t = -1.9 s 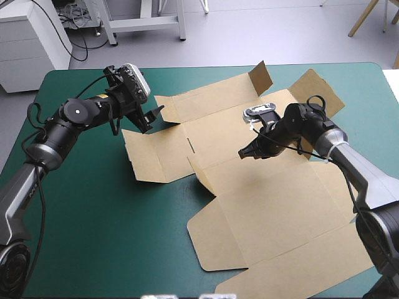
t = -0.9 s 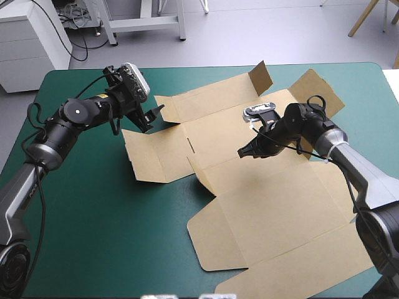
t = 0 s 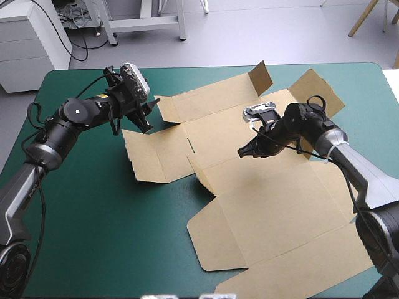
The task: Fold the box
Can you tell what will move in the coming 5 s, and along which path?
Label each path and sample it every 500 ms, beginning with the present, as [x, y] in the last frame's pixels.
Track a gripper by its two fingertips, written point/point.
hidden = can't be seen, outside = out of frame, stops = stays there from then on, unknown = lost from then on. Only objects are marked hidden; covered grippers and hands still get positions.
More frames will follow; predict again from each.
right gripper: [256, 157]/[262, 156] [251, 161]/[266, 156] [246, 165]/[271, 154] [245, 163]/[276, 150] [249, 152]/[280, 140] [262, 141]/[293, 132] [304, 136]/[341, 128] [318, 139]/[357, 130] [308, 135]/[340, 126] [295, 135]/[323, 126] [290, 141]/[314, 133]

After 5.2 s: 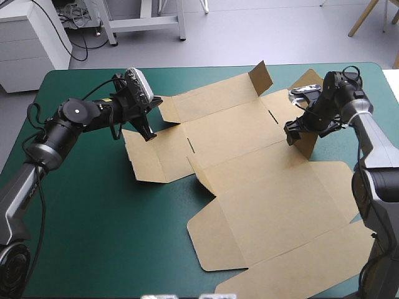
brown cardboard box: [261, 181] [251, 183] [242, 186] [232, 188] [229, 191] [225, 193] stops
left gripper: [161, 99]/[162, 102] [161, 99]/[162, 101] [161, 99]/[162, 101] [161, 98]/[162, 101] [160, 98]/[162, 100] [160, 97]/[161, 100] [159, 98]/[160, 100] [157, 104]/[158, 106] [143, 128]/[144, 132] [123, 163]/[123, 170] [103, 197]/[103, 209]
right gripper: [291, 145]/[312, 136] [277, 141]/[292, 134] [264, 137]/[271, 131] [250, 133]/[251, 128] [240, 133]/[241, 126] [230, 134]/[231, 124] [227, 131]/[231, 120] [247, 118]/[265, 110] [267, 132]/[287, 126] [288, 160]/[303, 156] [309, 188]/[319, 185]

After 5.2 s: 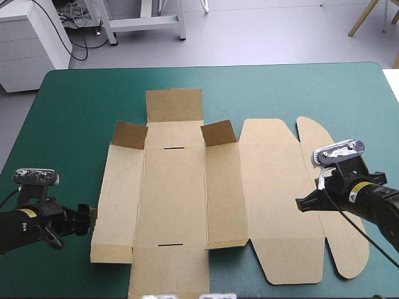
brown cardboard box: [223, 195] [223, 195] [223, 195] [224, 195] [220, 195] [209, 195] [205, 196] [210, 199] [217, 202] [221, 204] [222, 205]
left gripper: [96, 209]/[95, 222] [113, 202]/[106, 210] [132, 196]/[117, 202] [140, 196]/[127, 200] [134, 184]/[130, 185] [131, 153]/[128, 152] [146, 132]/[145, 130] [183, 123]/[182, 120] [199, 126]/[199, 126] [204, 134]/[204, 136] [205, 137]/[205, 140]
right gripper: [317, 198]/[324, 196] [317, 198]/[324, 196] [317, 199]/[324, 196] [317, 199]/[324, 196] [317, 199]/[324, 196] [317, 198]/[324, 196] [317, 198]/[324, 195] [317, 197]/[324, 195] [319, 194]/[326, 191] [321, 188]/[329, 185] [310, 165]/[338, 160]

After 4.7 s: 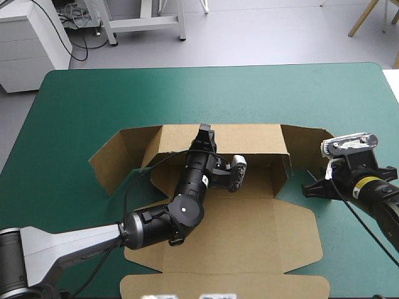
brown cardboard box: [222, 205] [222, 205] [221, 205] [221, 206] [217, 206] [214, 207] [214, 207] [213, 207] [211, 206] [212, 205] [224, 193]
left gripper: [205, 137]/[205, 140] [205, 137]/[205, 140] [204, 137]/[204, 139] [203, 136]/[203, 139] [203, 136]/[203, 139] [203, 136]/[203, 139] [203, 136]/[203, 139] [203, 136]/[203, 139] [203, 135]/[202, 141] [211, 129]/[208, 155] [221, 138]/[216, 164]
right gripper: [322, 186]/[329, 183] [304, 154]/[343, 148] [302, 139]/[338, 134] [301, 124]/[333, 121] [298, 146]/[325, 144] [292, 165]/[316, 163] [275, 172]/[305, 168] [259, 179]/[294, 172] [266, 177]/[280, 174] [270, 168]/[275, 167] [271, 140]/[276, 139]

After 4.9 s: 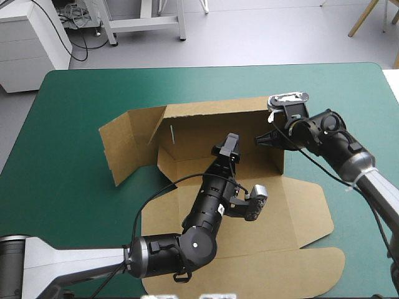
brown cardboard box: [224, 193] [225, 191] [225, 189] [225, 188] [223, 189] [216, 192] [216, 200] [221, 192] stops
left gripper: [227, 141]/[221, 167] [192, 122]/[192, 147] [154, 107]/[157, 127] [111, 111]/[109, 116] [86, 128]/[86, 132] [78, 133]/[79, 137] [77, 132]/[77, 136] [78, 131]/[79, 134] [79, 128]/[79, 132] [80, 126]/[81, 129] [81, 125]/[82, 129]
right gripper: [271, 141]/[276, 140] [271, 135]/[276, 135] [272, 131]/[277, 131] [272, 131]/[277, 130] [272, 129]/[277, 129] [271, 129]/[276, 128] [271, 142]/[276, 142] [267, 129]/[272, 128] [260, 123]/[272, 121] [268, 99]/[297, 95] [274, 117]/[307, 113]

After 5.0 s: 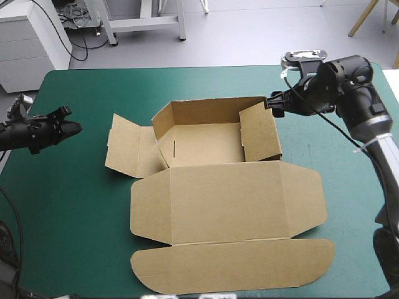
brown cardboard box: [221, 191] [221, 191] [222, 188] [228, 170] [234, 151] [228, 149] [212, 148] [203, 146] [224, 143] [227, 143] [226, 140]
left gripper: [81, 125]/[82, 129] [81, 125]/[82, 129] [81, 125]/[82, 129] [80, 125]/[81, 129] [80, 125]/[80, 128] [79, 127]/[80, 131] [72, 126]/[73, 130] [87, 118]/[88, 122] [141, 109]/[141, 112] [156, 103]/[157, 107] [159, 105]/[160, 109]
right gripper: [275, 116]/[309, 111] [264, 131]/[294, 127] [258, 140]/[283, 136] [274, 119]/[289, 116] [290, 97]/[295, 96] [296, 93]/[302, 92] [287, 89]/[293, 87] [269, 86]/[275, 84] [267, 87]/[273, 85] [269, 87]/[275, 85] [265, 86]/[271, 84]

